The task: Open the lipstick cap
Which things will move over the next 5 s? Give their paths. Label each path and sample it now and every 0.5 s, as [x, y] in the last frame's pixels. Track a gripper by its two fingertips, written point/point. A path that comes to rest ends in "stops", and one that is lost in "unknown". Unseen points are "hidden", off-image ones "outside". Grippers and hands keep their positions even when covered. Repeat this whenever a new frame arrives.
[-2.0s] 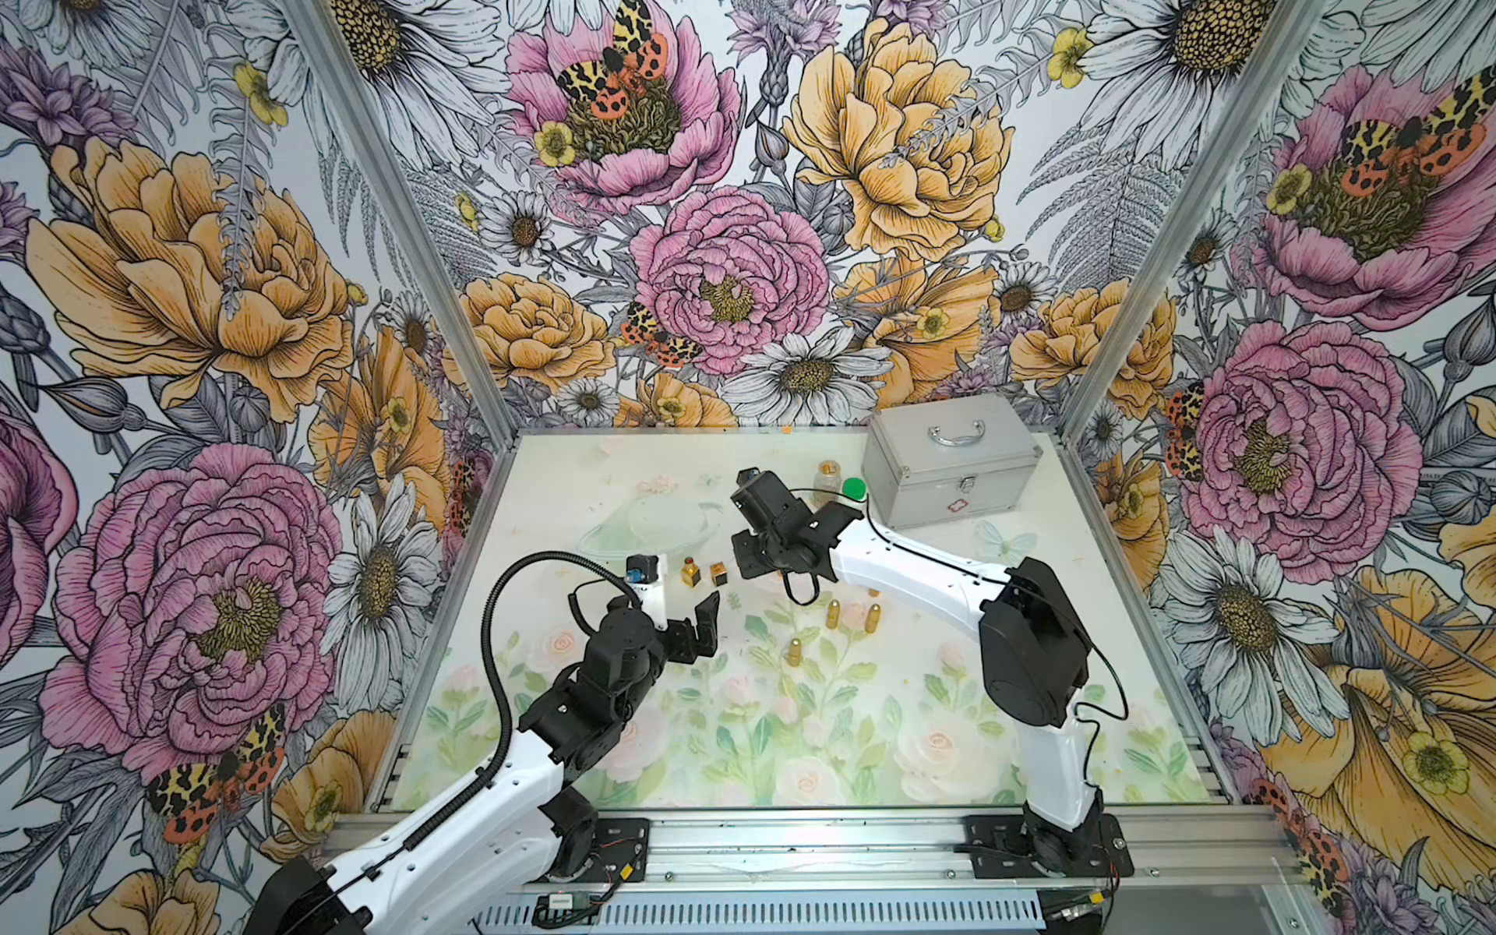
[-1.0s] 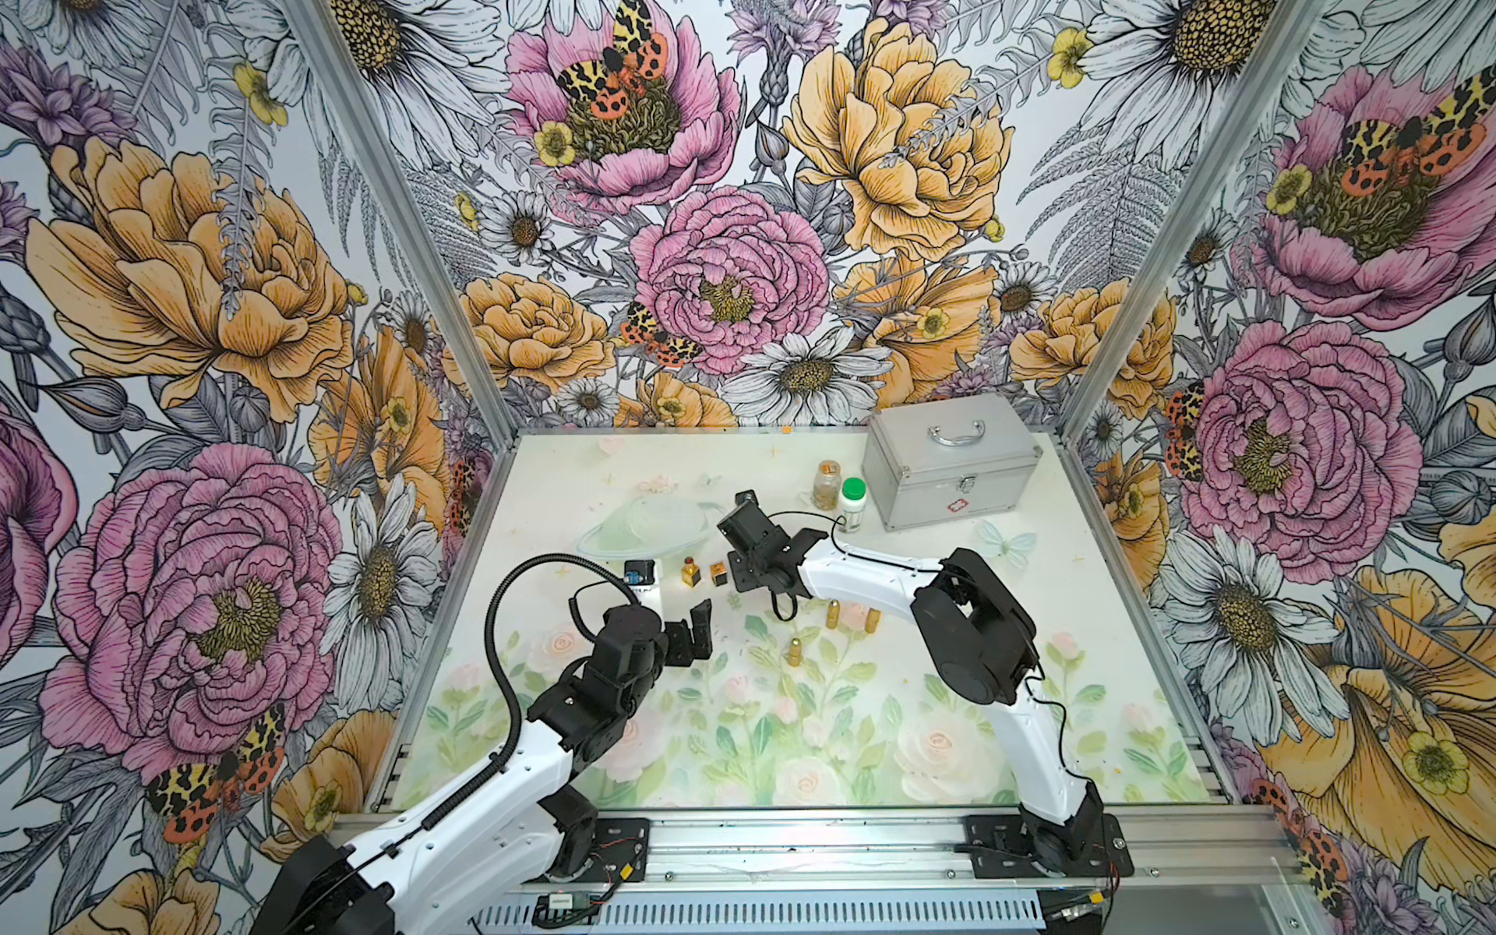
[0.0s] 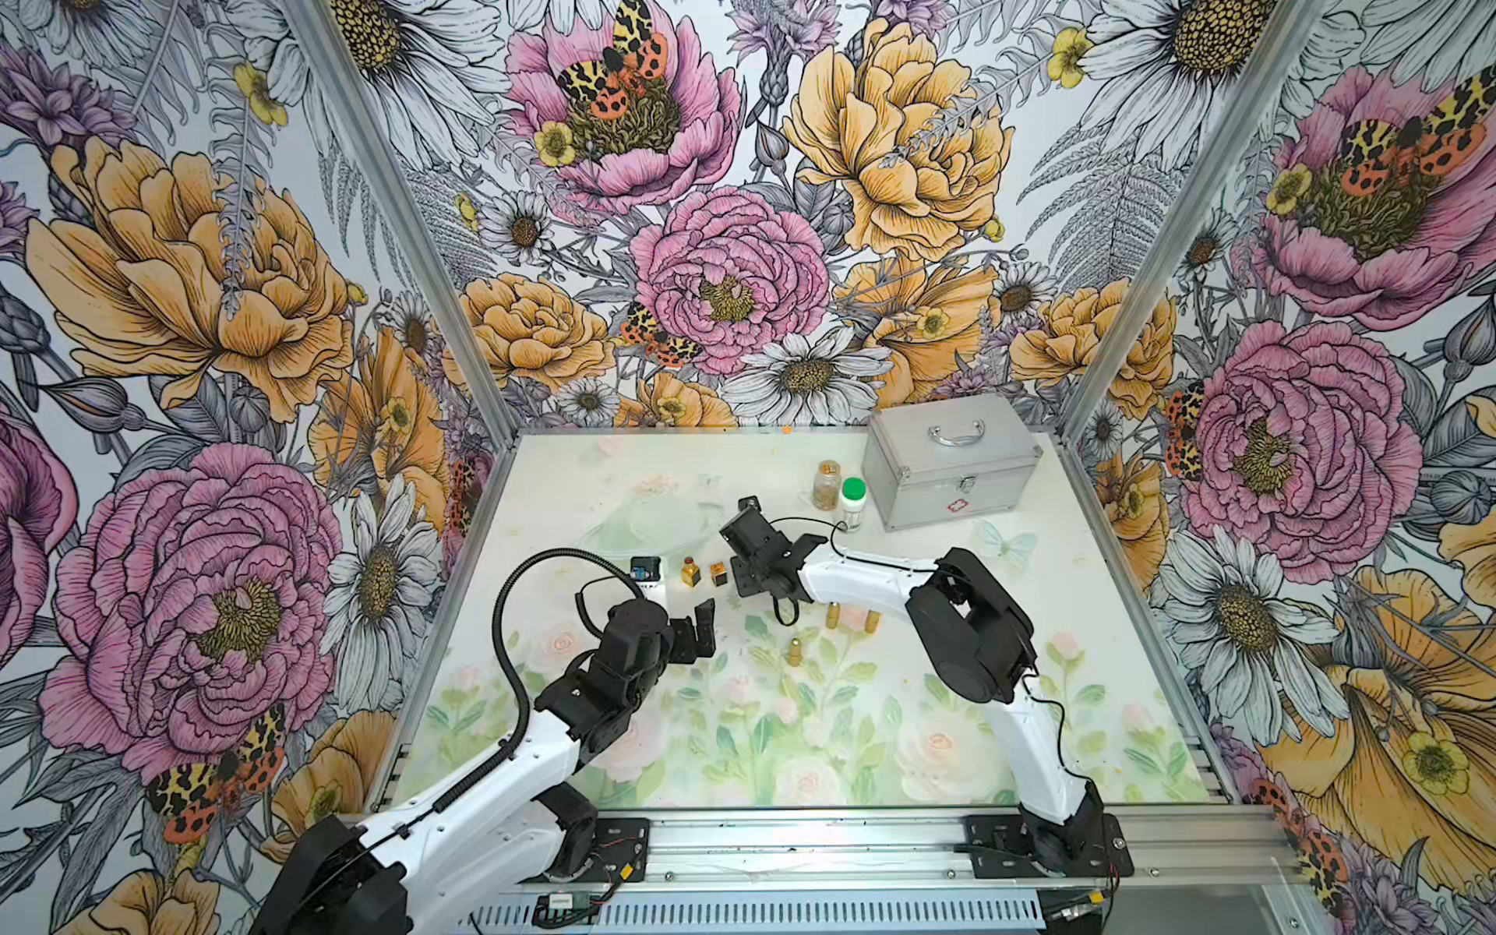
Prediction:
gold lipstick base: hidden hidden [834, 570] [834, 570] hidden hidden hidden hidden [792, 568] [776, 576] [771, 577]
gold lipstick cap: hidden hidden [834, 563] [834, 563] hidden hidden hidden hidden [795, 559] [782, 566] [778, 568]
robot's left gripper: [652, 602]/[712, 604] [660, 588]/[720, 591] [712, 578]/[770, 595] [730, 575]/[787, 595] [731, 574]/[788, 593] [731, 574]/[788, 593] [731, 574]/[788, 593] [703, 572]/[760, 586] [731, 580]/[762, 598] [762, 588]/[778, 603] [773, 580]/[785, 592]
robot's right gripper: [748, 567]/[764, 563] [746, 541]/[771, 535] [810, 528]/[840, 525] [818, 559]/[845, 558] [824, 571]/[843, 570] [830, 569]/[841, 569] [831, 569]/[840, 568] [817, 544]/[826, 543] [786, 564]/[795, 564] [773, 573]/[781, 573] [769, 576]/[778, 575]

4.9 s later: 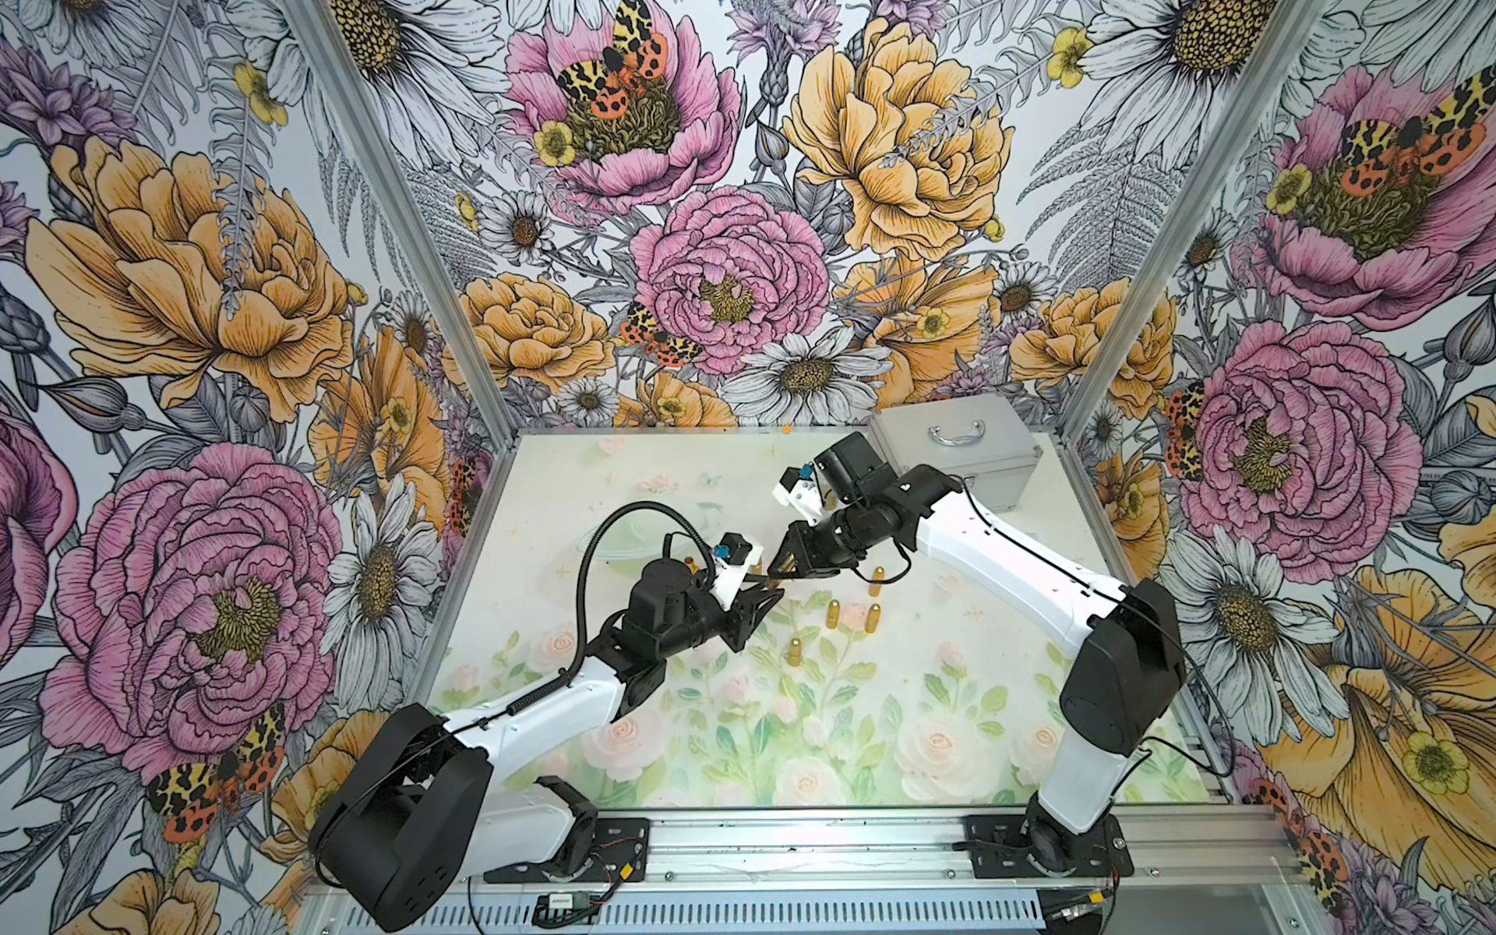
gold lipstick cap: [778, 568] [778, 568] [777, 566] [774, 561] [774, 557] [774, 556] [773, 552] [782, 540] [820, 514] hidden hidden
robot's right gripper: [770, 575]/[778, 575] [769, 576]/[778, 575] [764, 568]/[783, 567] [765, 558]/[781, 557] [764, 556]/[776, 555] [765, 556]/[774, 556] [765, 550]/[773, 550] [770, 536]/[778, 537] [817, 512]/[827, 513] [826, 548]/[835, 547] [828, 553]/[837, 553]

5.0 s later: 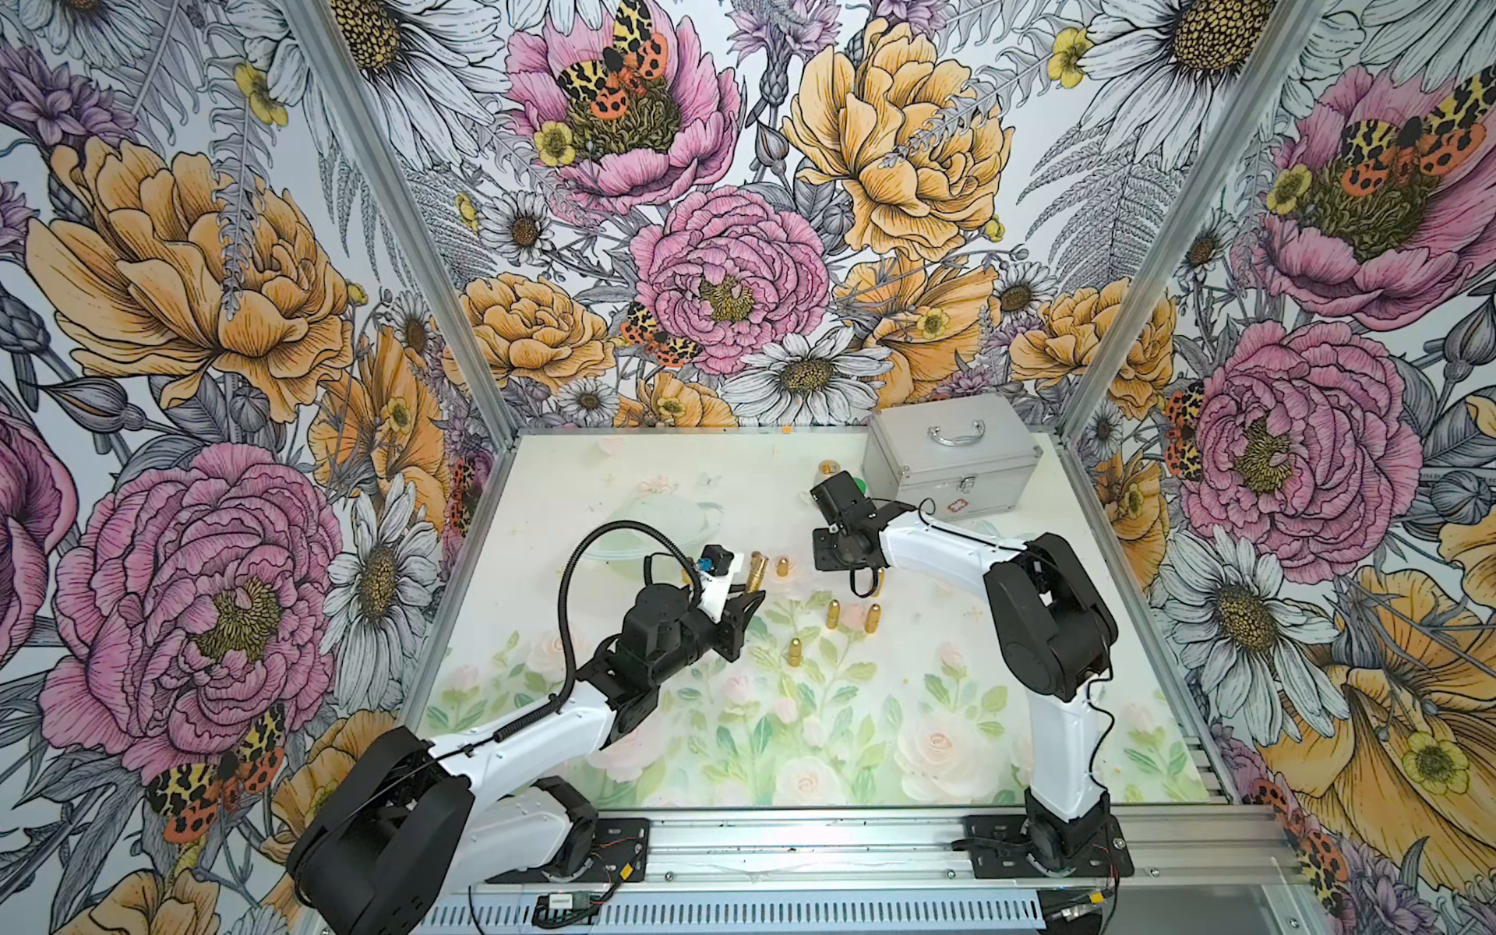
robot's left gripper: [754, 588]/[763, 594] [755, 586]/[764, 593] [755, 587]/[764, 593] [755, 587]/[764, 593] [761, 573]/[770, 579] [769, 571]/[778, 578] [769, 572]/[778, 579] [769, 574]/[778, 581] [768, 572]/[778, 580] [737, 562]/[788, 594] [724, 570]/[777, 589]
robot's right gripper: [828, 553]/[837, 553] [827, 557]/[837, 557] [823, 561]/[837, 560] [821, 543]/[844, 541] [796, 541]/[821, 538] [763, 572]/[785, 568] [758, 570]/[771, 569] [757, 572]/[767, 572] [761, 569]/[769, 568] [802, 532]/[811, 531] [803, 549]/[812, 546]

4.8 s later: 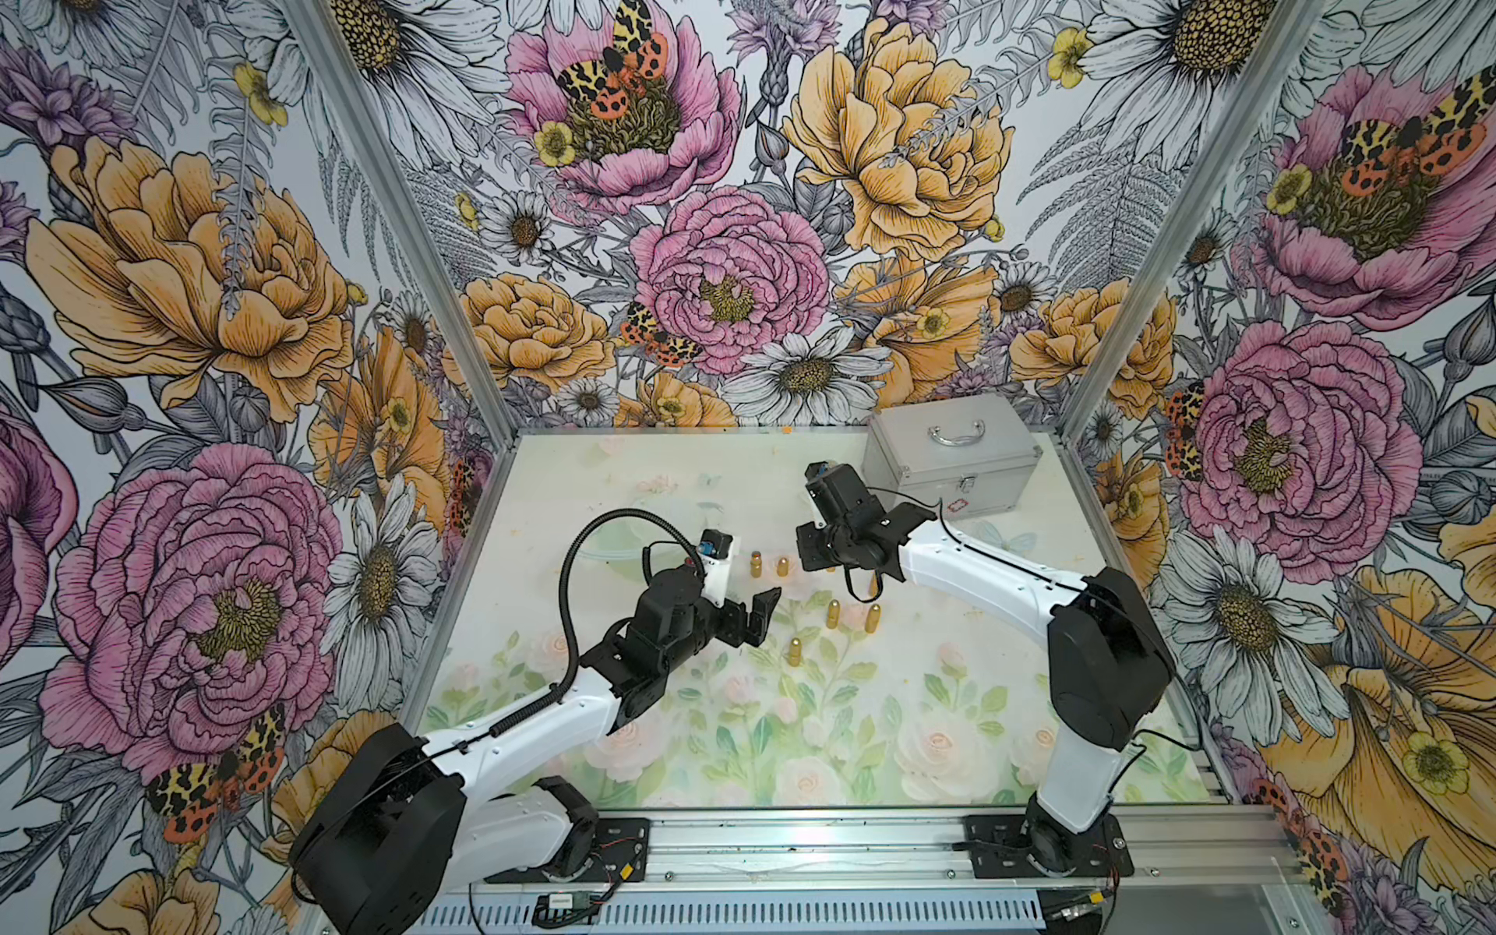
robot's left gripper: [726, 568]/[779, 592] [726, 566]/[779, 583] [722, 565]/[776, 580] [721, 565]/[776, 580] [721, 565]/[776, 579] [721, 565]/[775, 579] [719, 564]/[773, 578] [731, 557]/[787, 574] [766, 566]/[820, 591] stops
robot's right gripper: [804, 544]/[814, 542] [803, 559]/[813, 556] [802, 563]/[811, 561] [800, 560]/[810, 558] [801, 564]/[812, 561] [800, 566]/[814, 563] [797, 550]/[816, 546] [838, 521]/[865, 518] [865, 563]/[898, 564] [868, 585]/[890, 586] [870, 585]/[885, 585]

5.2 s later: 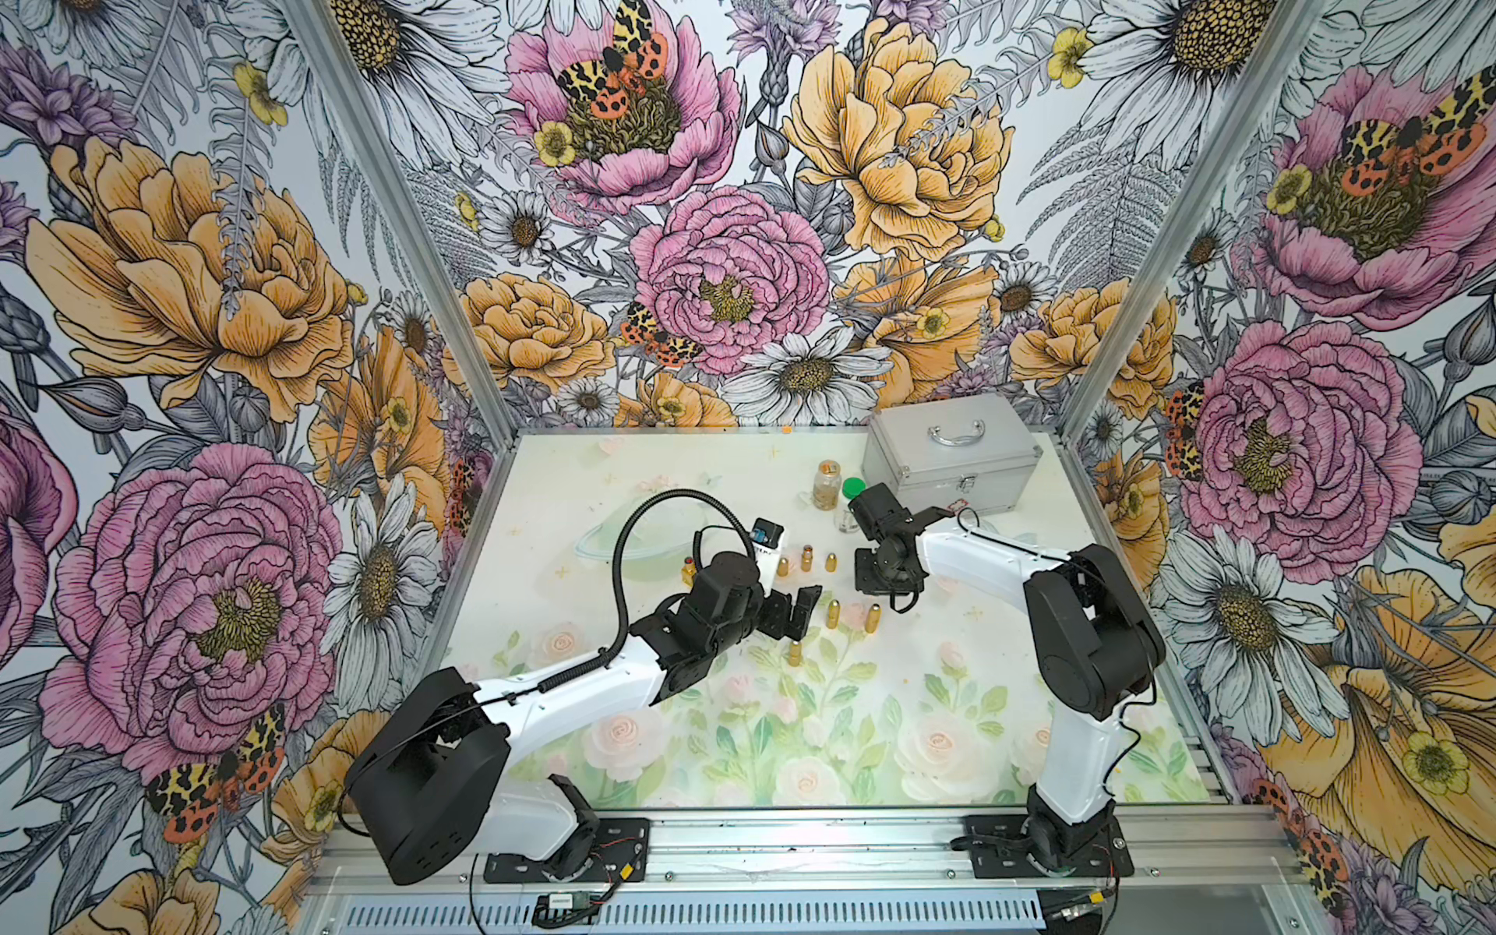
gold lipstick base: hidden hidden hidden [792, 575] [783, 577] [777, 576] [776, 575] [772, 577] [771, 577] [765, 571] [758, 566]
gold lipstick cap: hidden hidden hidden [797, 566] [789, 566] [784, 565] [783, 563] [779, 561] [778, 561] [774, 555] [766, 550]
robot's left gripper: [766, 566]/[820, 591] [764, 565]/[819, 590] [735, 561]/[786, 582] [752, 573]/[780, 593] [772, 581]/[787, 596] [781, 575]/[790, 584] [780, 577]/[788, 585] [773, 582]/[782, 589] [772, 580]/[780, 588] [769, 576]/[778, 583] [759, 573]/[769, 580]
robot's right gripper: [871, 584]/[884, 584] [873, 582]/[883, 582] [845, 545]/[855, 545] [800, 567]/[809, 566] [781, 571]/[789, 571] [775, 571]/[783, 571] [772, 568]/[784, 568] [768, 561]/[782, 560] [769, 560]/[777, 559] [769, 552]/[778, 552] [762, 549]/[770, 549]

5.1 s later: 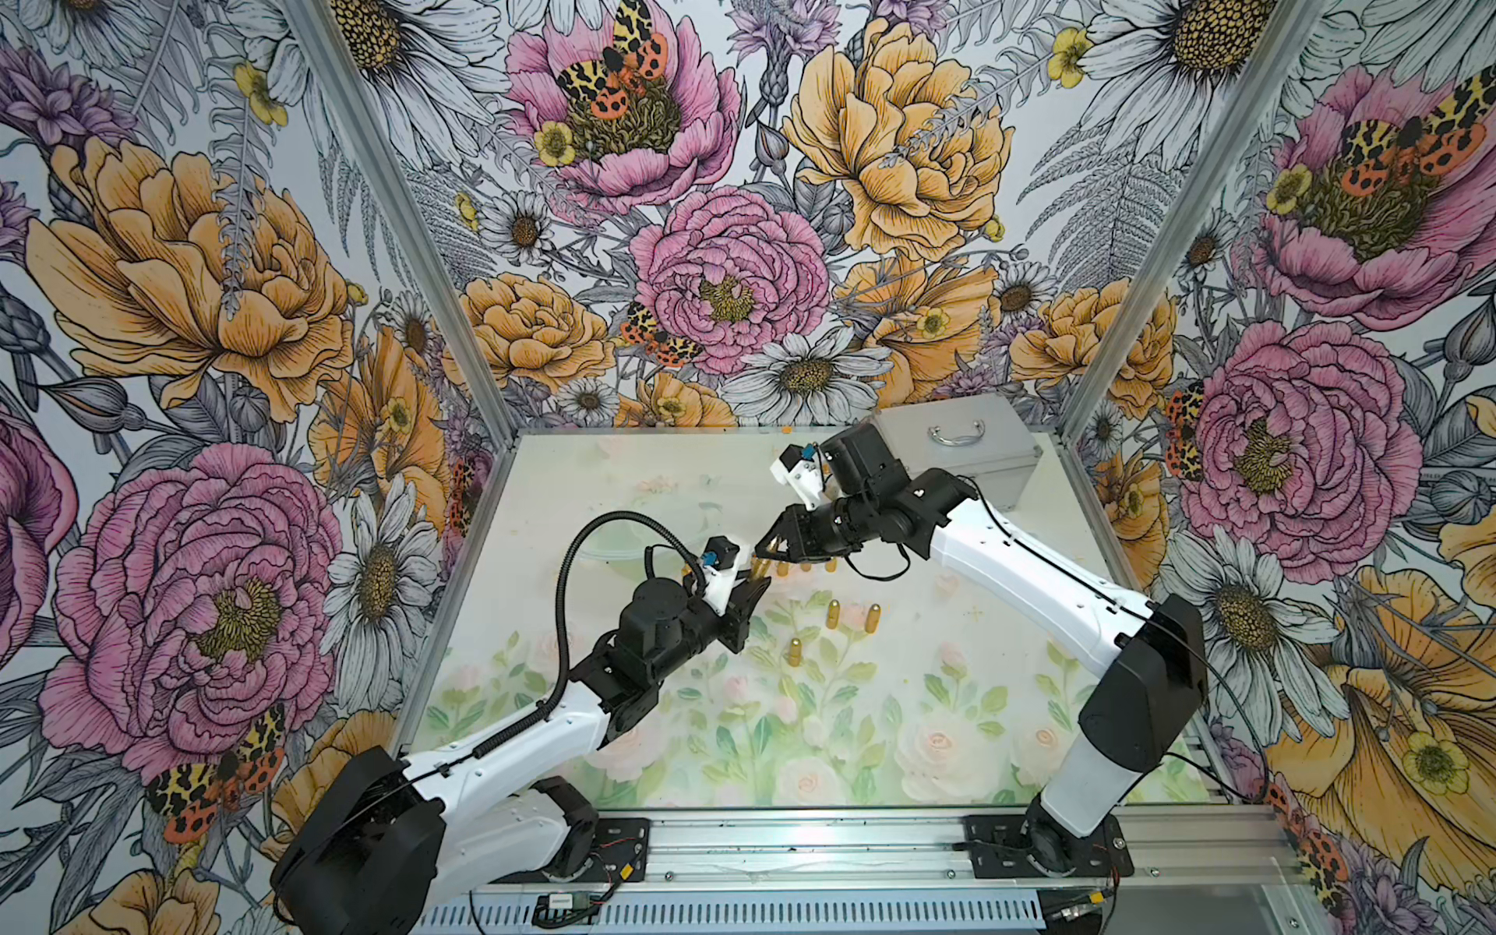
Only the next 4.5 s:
gold lipstick base: [757, 566] [723, 580] [691, 576] [676, 573] [673, 573] [673, 573] [684, 574] [700, 571] stops
gold lipstick cap: [764, 549] [783, 512] hidden hidden hidden hidden [729, 608] stops
robot's left gripper: [758, 573]/[768, 580] [722, 587]/[732, 593] [689, 583]/[700, 588] [670, 585]/[682, 588] [670, 585]/[681, 588] [670, 585]/[681, 588] [686, 592]/[697, 596] [702, 584]/[712, 589] stops
robot's right gripper: [761, 549]/[769, 549] [768, 515]/[776, 515] [734, 575]/[744, 573] [727, 602]/[736, 599] [726, 610]/[737, 606] [721, 602]/[739, 595] [714, 557]/[738, 549] [695, 585]/[717, 579] stops

